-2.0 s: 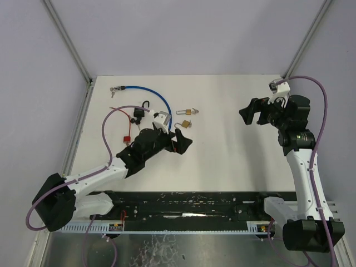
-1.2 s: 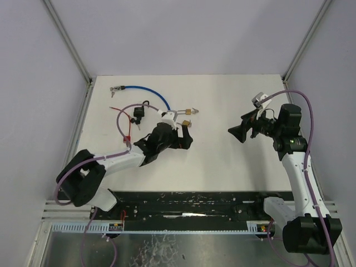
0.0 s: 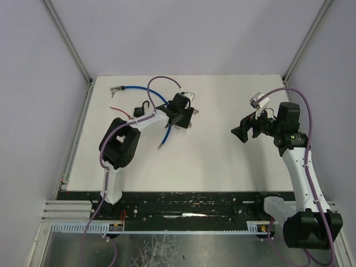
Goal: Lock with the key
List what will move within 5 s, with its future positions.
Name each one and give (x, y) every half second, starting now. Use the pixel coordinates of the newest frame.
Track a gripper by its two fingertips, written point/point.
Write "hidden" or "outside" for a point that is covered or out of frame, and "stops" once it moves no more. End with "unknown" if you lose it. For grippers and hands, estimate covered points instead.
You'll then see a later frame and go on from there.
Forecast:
small brass padlock with keys: (184, 124) (184, 124) (184, 124) (184, 124) (186, 128) (200, 142) (207, 145) (210, 145) (212, 144) (213, 142) (215, 143)
robot's left gripper: (178, 120)/(186, 123) (179, 122)/(187, 125) (180, 123)/(185, 125) (180, 123)/(186, 125) (181, 127)/(185, 129) (197, 141)/(201, 144) (205, 140)/(209, 144) (207, 141)/(211, 145) (201, 137)/(211, 148) (180, 137)/(188, 143) (191, 154)/(191, 151)
robot's right gripper: (232, 130)/(244, 118) (231, 130)/(244, 119) (231, 130)/(244, 119) (229, 131)/(241, 120) (223, 133)/(232, 125) (219, 132)/(225, 129) (211, 139)/(216, 137) (209, 140)/(210, 140) (209, 140)/(210, 139) (214, 139)/(214, 138) (220, 143)/(220, 142)

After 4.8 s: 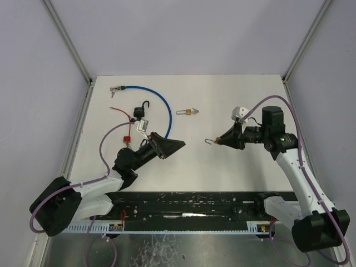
small brass padlock with keys: (214, 141) (216, 147) (216, 150) (216, 151) (216, 153) (216, 155) (215, 154) (214, 156) (215, 159) stops
robot's left gripper: (185, 143)/(186, 143) (198, 153)/(200, 146) (204, 157)/(206, 148) (205, 155)/(207, 147) (208, 154)/(209, 150) (208, 151)/(209, 150) (206, 151)/(211, 156) (198, 149)/(202, 162) (205, 151)/(207, 162) (209, 156)/(210, 162) (212, 159)/(212, 161)
robot's right gripper: (218, 141)/(218, 139) (220, 149)/(221, 147) (220, 150)/(220, 148) (220, 152)/(220, 150) (218, 153)/(219, 152) (218, 155)/(217, 154) (217, 155)/(217, 153) (217, 158)/(217, 156) stops

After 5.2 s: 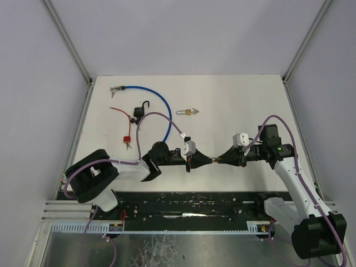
robot's left gripper: (213, 160)/(213, 161) (211, 157)/(211, 157) (211, 159)/(211, 159) (212, 161)/(212, 162) (212, 161)/(212, 162) (212, 161)/(212, 162) (203, 151)/(207, 163) (195, 153)/(199, 167) (206, 151)/(209, 161) (212, 155)/(213, 160) (214, 156)/(214, 159)
robot's right gripper: (218, 160)/(218, 158) (218, 162)/(218, 151) (219, 161)/(219, 146) (215, 160)/(215, 152) (213, 159)/(213, 157) (213, 158)/(213, 158) (215, 156)/(215, 156) stops

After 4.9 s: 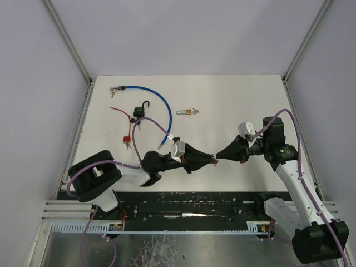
small brass padlock with keys: (213, 160) (213, 161) (209, 151) (207, 146) (207, 141) (213, 147) (215, 154) (216, 156) (215, 156) (217, 159) (215, 166)
robot's left gripper: (214, 156)/(214, 159) (214, 157)/(214, 157) (210, 148)/(210, 149) (207, 143)/(207, 144) (207, 135)/(208, 136) (213, 143)/(213, 144) (217, 151)/(217, 152) (218, 152)/(218, 153) (218, 152)/(218, 153) (207, 145)/(213, 159) (199, 148)/(204, 165)
robot's right gripper: (216, 155)/(216, 155) (216, 155)/(216, 155) (217, 158)/(217, 144) (220, 134)/(223, 128) (215, 131)/(221, 129) (218, 138)/(222, 117) (221, 152)/(217, 138) (220, 155)/(218, 147) (219, 153)/(219, 152) (223, 153)/(223, 153) (220, 161)/(220, 161)

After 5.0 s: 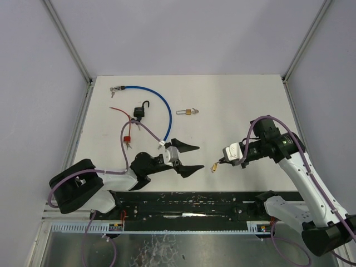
small brass padlock with keys: (215, 166) (210, 166) (212, 165) (210, 162) (209, 160) (208, 161) (209, 161) (209, 161) (210, 163) (212, 165) (212, 166)
robot's left gripper: (200, 148)/(205, 165) (208, 154)/(209, 171) (213, 156)/(213, 167) (214, 160)/(214, 164) (212, 160)/(212, 162) (209, 162)/(209, 164) (210, 163)/(210, 164) (211, 162)/(211, 164) (213, 163)/(213, 165) (205, 156)/(209, 171) (211, 160)/(213, 168)
robot's right gripper: (220, 161)/(220, 161) (215, 160)/(215, 160) (214, 162)/(214, 162) (212, 159)/(212, 159) (211, 160)/(211, 156) (216, 159)/(215, 148) (214, 162)/(213, 156) (212, 160)/(212, 159) (214, 160)/(214, 160) (216, 161)/(216, 161) (216, 164)/(216, 164)

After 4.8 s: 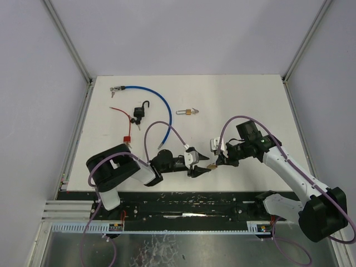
small brass padlock with keys: (212, 166) (212, 166) (213, 168) (213, 169) (213, 169) (213, 168) (213, 167) (212, 166) (215, 161) (218, 155) (216, 154)
robot's left gripper: (209, 159)/(211, 168) (213, 165)/(214, 169) (214, 167)/(215, 171) (214, 168)/(214, 171) (213, 168)/(214, 169) (213, 167)/(214, 168) (213, 166)/(213, 167) (212, 165)/(213, 166) (206, 159)/(209, 169) (198, 150)/(202, 158) (195, 148)/(199, 156)
robot's right gripper: (216, 163)/(216, 163) (216, 164)/(216, 164) (216, 166)/(216, 166) (216, 166)/(216, 166) (216, 167)/(216, 167) (214, 165)/(214, 165) (214, 165)/(214, 165) (213, 165)/(213, 165) (218, 160)/(218, 160) (222, 150)/(222, 150) (221, 149)/(221, 149)

